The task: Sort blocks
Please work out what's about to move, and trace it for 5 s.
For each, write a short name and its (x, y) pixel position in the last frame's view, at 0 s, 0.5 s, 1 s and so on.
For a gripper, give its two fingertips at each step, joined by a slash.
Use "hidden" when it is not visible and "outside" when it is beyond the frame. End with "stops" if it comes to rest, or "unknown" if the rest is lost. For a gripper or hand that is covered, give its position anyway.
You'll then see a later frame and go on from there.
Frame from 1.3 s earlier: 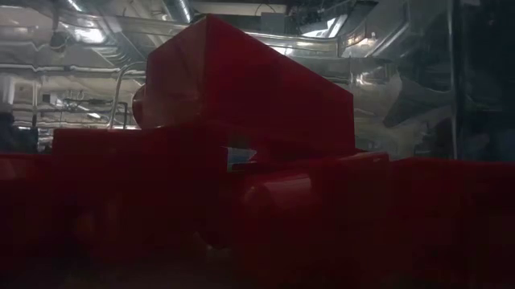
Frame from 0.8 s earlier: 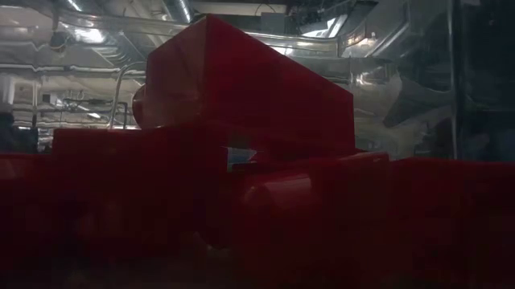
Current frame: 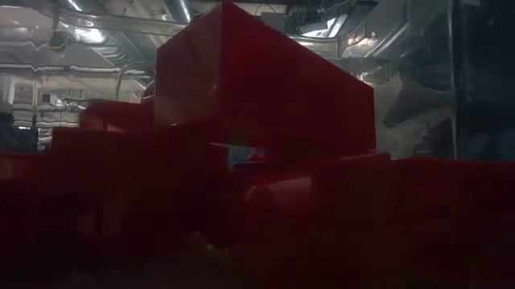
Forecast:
long red block: (259, 87) (259, 87) (259, 87) (259, 87) (259, 87) (259, 87) (259, 87) (259, 87) (259, 87) (259, 87) (307, 85)
red block: (138, 189) (138, 190) (137, 190) (136, 190) (136, 190) (136, 190) (136, 190) (136, 190) (136, 190) (136, 190) (126, 192)
robot's left gripper: outside (73, 19)/outside outside outside outside outside outside (7, 23)/(6, 23) outside outside outside

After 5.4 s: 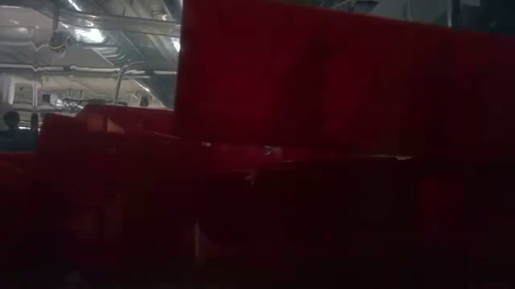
robot's left gripper: outside (53, 1)/outside (13, 73)/(25, 65) outside outside outside outside outside outside outside (80, 18)/(80, 17)
robot's right gripper: (425, 143)/(386, 123) (422, 142)/(385, 122) (422, 142)/(384, 121) (422, 142)/(384, 121) (419, 140)/(383, 119) (419, 139)/(382, 119) (419, 139)/(383, 119) (419, 139)/(382, 119) (419, 139)/(382, 119) (419, 139)/(382, 119) (416, 135)/(380, 115)

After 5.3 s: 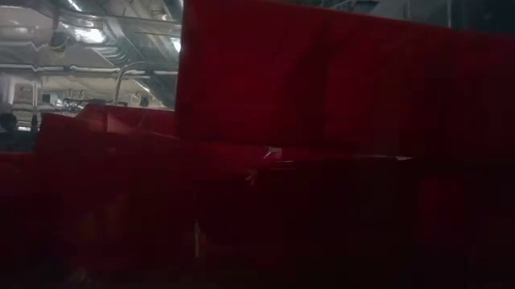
red block: (118, 193) (118, 193) (103, 189) (98, 191) stops
robot's left gripper: outside outside (200, 7)/outside outside outside outside outside outside outside outside outside

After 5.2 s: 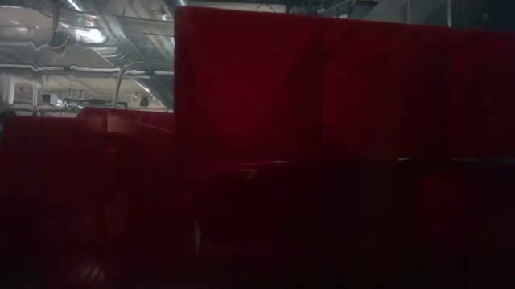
robot's right gripper: (412, 132)/(378, 112) (403, 105)/(370, 91) (404, 106)/(370, 92) (417, 123)/(373, 108) (413, 113)/(371, 100) (410, 113)/(370, 99) (408, 110)/(368, 97) (402, 111)/(366, 96) stops

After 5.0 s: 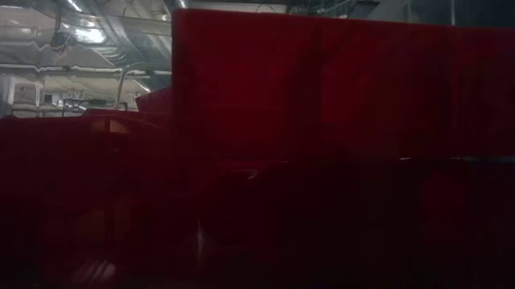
clear plastic bin: (244, 140) (244, 140) (244, 140) (244, 140) (244, 140) (244, 140) (244, 140) (244, 140) (236, 136) (139, 99) (61, 107)
long red block: (344, 90) (344, 90) (344, 90) (344, 90) (344, 90) (344, 90) (344, 90) (344, 90) (329, 84) (170, 49) (51, 89)
red block: (95, 193) (95, 193) (95, 193) (95, 193) (95, 193) (95, 193) (95, 193) (95, 193) (86, 189) (38, 149) hidden
red block: (316, 220) (316, 220) (316, 220) (316, 220) (316, 220) (316, 220) (316, 220) (316, 220) (302, 214) (156, 158) (44, 189)
red block: (140, 135) (140, 135) (140, 135) (140, 135) (140, 135) (140, 135) (140, 135) (140, 135) (126, 132) hidden hidden
red block: (177, 111) (177, 111) (177, 111) (177, 111) (179, 108) (181, 106) (181, 102) (179, 100) (168, 94) hidden hidden

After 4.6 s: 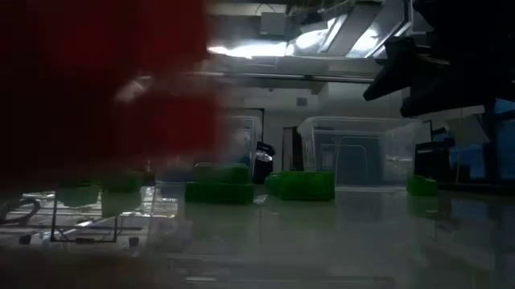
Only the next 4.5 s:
clear plastic bin: (97, 84) (52, 112) (75, 101) (102, 99) (129, 120) stops
long red block: (101, 36) (39, 103) (82, 98) (135, 108) (190, 147) stops
red block: (20, 132) hidden hidden (37, 148) (89, 181) stops
red block: (93, 135) (32, 202) (72, 176) (123, 163) (177, 190) stops
robot's left gripper: outside outside (83, 89)/(72, 86) (204, 121)/(209, 127) (155, 1)/outside outside outside outside outside outside

